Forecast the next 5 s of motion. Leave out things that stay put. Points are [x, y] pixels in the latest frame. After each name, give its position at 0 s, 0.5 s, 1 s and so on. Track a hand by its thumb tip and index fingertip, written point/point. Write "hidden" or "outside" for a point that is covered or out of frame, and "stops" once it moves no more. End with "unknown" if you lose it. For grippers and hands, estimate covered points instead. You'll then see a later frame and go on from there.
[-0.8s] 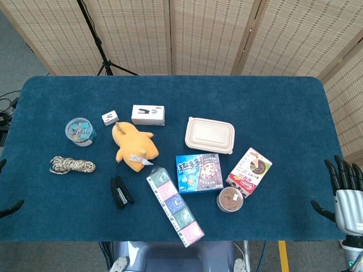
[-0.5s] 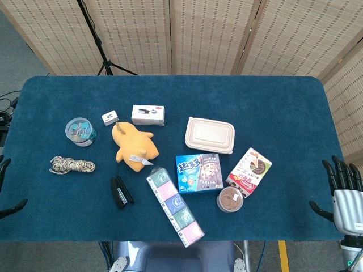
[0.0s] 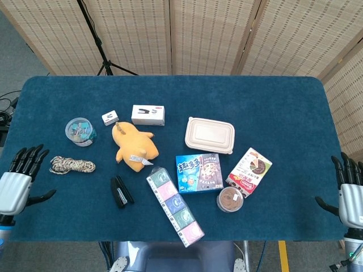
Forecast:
left robot hand: [56, 190]/[49, 150] [104, 180]/[103, 136] [140, 174]/[146, 134] [155, 171]/[161, 136] [153, 163]/[157, 130] [149, 154]/[150, 123] [146, 154]/[148, 119] [158, 166]/[167, 129] [174, 162]/[181, 127] [169, 154]/[172, 122] [158, 144]/[157, 116]
right robot hand: [316, 197]/[332, 156] [316, 192]/[332, 153] [319, 191]/[335, 151] [320, 190]/[336, 151] [319, 190]/[334, 151] [318, 190]/[333, 151] [319, 190]/[334, 151] [321, 190]/[338, 150] [326, 189]/[345, 150] stops

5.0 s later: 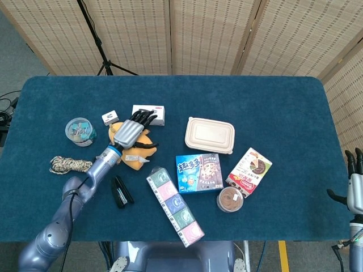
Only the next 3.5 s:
yellow plush toy: [133, 145] [134, 145] [134, 144] [134, 144] [133, 142] [130, 138] [133, 141] [134, 143]
left robot hand: [158, 144]/[157, 116] [154, 138]/[153, 108] [166, 167]/[176, 131] [168, 164]/[174, 132] [158, 150]/[160, 120] [148, 136]/[146, 107] [136, 134]/[136, 98] [108, 146]/[103, 104]
right robot hand: [327, 189]/[346, 150] [327, 189]/[346, 150] [329, 190]/[349, 150] [330, 189]/[351, 150] [330, 189]/[351, 150] [329, 189]/[349, 150] [325, 190]/[345, 151] [319, 192]/[338, 152]

